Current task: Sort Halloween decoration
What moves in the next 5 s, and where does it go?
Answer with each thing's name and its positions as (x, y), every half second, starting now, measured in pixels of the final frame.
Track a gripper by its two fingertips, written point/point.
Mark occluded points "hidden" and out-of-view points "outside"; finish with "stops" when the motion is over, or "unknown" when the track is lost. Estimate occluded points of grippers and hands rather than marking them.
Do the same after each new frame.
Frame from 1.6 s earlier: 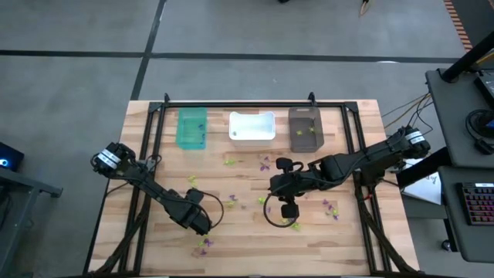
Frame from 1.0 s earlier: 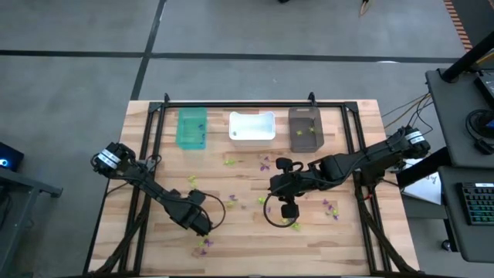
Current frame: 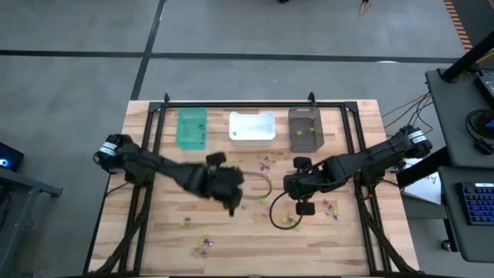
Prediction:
robot's left gripper: (235, 172)/(236, 176) (245, 125)/(247, 127) (242, 126)/(244, 130) (244, 125)/(248, 132) (255, 146)/(257, 154) (252, 170)/(254, 179) (243, 178)/(244, 187) stops
robot's right gripper: (292, 191)/(292, 188) (292, 190)/(292, 188) (290, 190)/(290, 187) (290, 190)/(290, 187) (294, 187)/(295, 184) (304, 188)/(304, 185) (303, 179)/(303, 176) (305, 175)/(304, 169) stops

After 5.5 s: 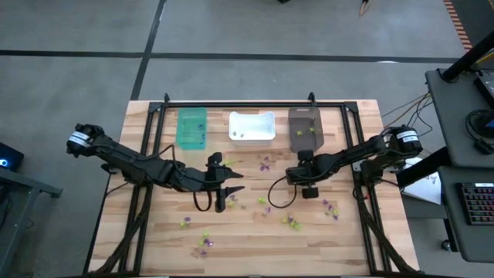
robot's right gripper: (302, 177)/(302, 173) (302, 176)/(302, 175) (301, 173)/(301, 173) (305, 181)/(305, 177) (307, 185)/(307, 177) (305, 182)/(305, 181) (291, 183)/(291, 183) (280, 188)/(279, 181) (284, 184)/(284, 179) (284, 182)/(284, 181) (277, 186)/(277, 181)

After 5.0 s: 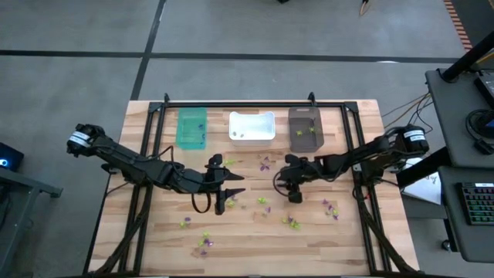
purple toy bat: hidden hidden hidden hidden hidden hidden (227, 144) (203, 129) (197, 129) (199, 132) (202, 136)
robot's left gripper: (244, 179)/(245, 189) (244, 179)/(245, 189) (244, 179)/(245, 189) (244, 179)/(245, 189) (243, 178)/(243, 188) (229, 168)/(230, 178) (214, 157)/(214, 168) (205, 152)/(204, 162) stops
robot's right gripper: (277, 186)/(277, 181) (277, 188)/(277, 183) (277, 187)/(277, 186) (277, 187)/(277, 187) (275, 182)/(275, 182) (256, 167)/(256, 166) (226, 143)/(226, 143) (202, 125)/(202, 125) (196, 127)/(196, 127) (199, 130)/(199, 130) (201, 135)/(201, 135)

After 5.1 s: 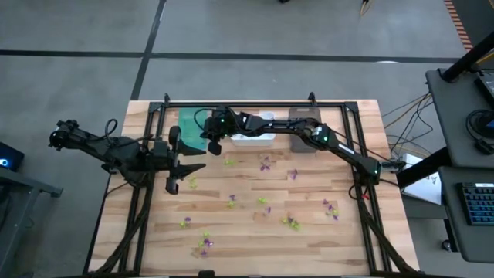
robot's left gripper: (206, 154)/(206, 164) (206, 154)/(206, 164) (207, 155)/(207, 165) (214, 164)/(214, 173) (210, 182)/(214, 188) (200, 190)/(205, 195) (190, 187)/(195, 192) (191, 185)/(195, 188) stops
robot's right gripper: (201, 135)/(201, 135) (200, 136)/(200, 135) (202, 137)/(203, 133) (241, 158)/(241, 156) (269, 187)/(269, 184) (278, 192)/(277, 189) (273, 193)/(273, 190) (272, 193)/(271, 190) stops

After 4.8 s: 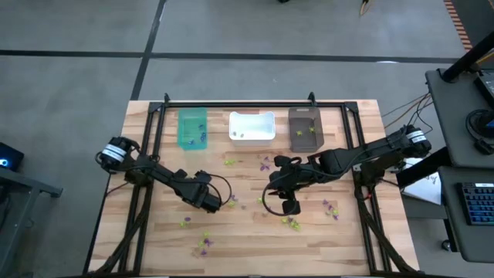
robot's left gripper: (193, 186)/(194, 187) (199, 189)/(199, 189) (217, 189)/(217, 189) (242, 199)/(242, 199) (247, 196)/(247, 196) (251, 194)/(251, 194) (252, 192)/(252, 192) (252, 192)/(252, 192) (247, 188)/(248, 195) (244, 184)/(246, 192) (244, 183)/(246, 191)
robot's right gripper: (269, 194)/(269, 190) (270, 194)/(269, 190) (261, 198)/(261, 194) (256, 198)/(255, 193) (256, 197)/(255, 192) (255, 194)/(254, 189) (254, 193)/(254, 190) (254, 192)/(254, 192) (257, 175)/(257, 175) (304, 121)/(304, 121) (308, 124)/(308, 124)

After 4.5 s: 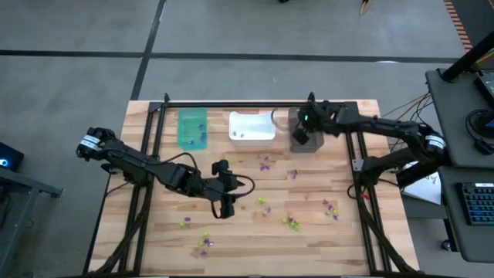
robot's left gripper: (244, 184)/(246, 192) (244, 183)/(246, 191) (244, 183)/(246, 191) (244, 183)/(245, 191) (244, 182)/(245, 190) (244, 182)/(245, 190) (244, 183)/(245, 191) (243, 191)/(244, 199) (243, 201)/(243, 209) stops
robot's right gripper: (304, 121)/(304, 121) (308, 124)/(308, 124) (304, 124)/(304, 124) (303, 126)/(303, 125) (302, 126)/(302, 124) (305, 120)/(306, 114) (309, 126)/(311, 122) (304, 159)/(306, 155) (291, 190)/(291, 187) stops

